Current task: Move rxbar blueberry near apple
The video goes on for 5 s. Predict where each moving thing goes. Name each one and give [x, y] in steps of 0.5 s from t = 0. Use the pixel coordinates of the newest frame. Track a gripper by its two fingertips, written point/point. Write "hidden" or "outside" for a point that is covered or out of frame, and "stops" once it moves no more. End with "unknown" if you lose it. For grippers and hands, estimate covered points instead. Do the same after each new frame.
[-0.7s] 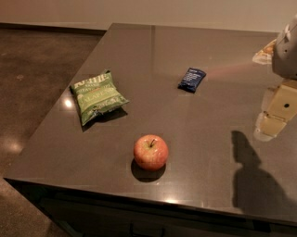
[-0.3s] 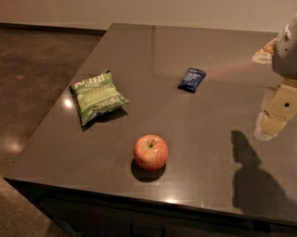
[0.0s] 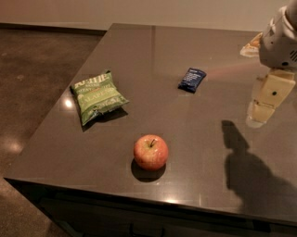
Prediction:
robot gripper: [242, 53]/[254, 125] [225, 46]/[241, 110] [213, 39]/[234, 97] [205, 36]/[232, 87] [198, 37]/[233, 81] [188, 46]/[232, 82] [178, 55]/[226, 85] [169, 62]/[219, 88] [165, 67]/[215, 92] [164, 66]/[212, 91] [170, 72]/[204, 90]

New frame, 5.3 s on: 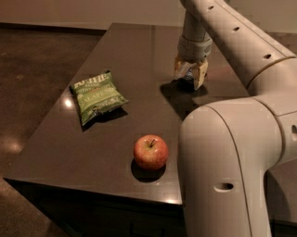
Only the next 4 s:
blue rxbar blueberry bar: [192, 78] [193, 78] [195, 79] [194, 89] [192, 105] [189, 112] [186, 120] [184, 125] [183, 128]
robot gripper: [176, 78]/[196, 88] [179, 77]/[195, 86] [182, 78]/[197, 86] [181, 87]/[197, 97] [178, 103]/[196, 114] [175, 111]/[193, 122] [171, 118]/[191, 130] [165, 117]/[195, 136] [151, 100]/[214, 141]

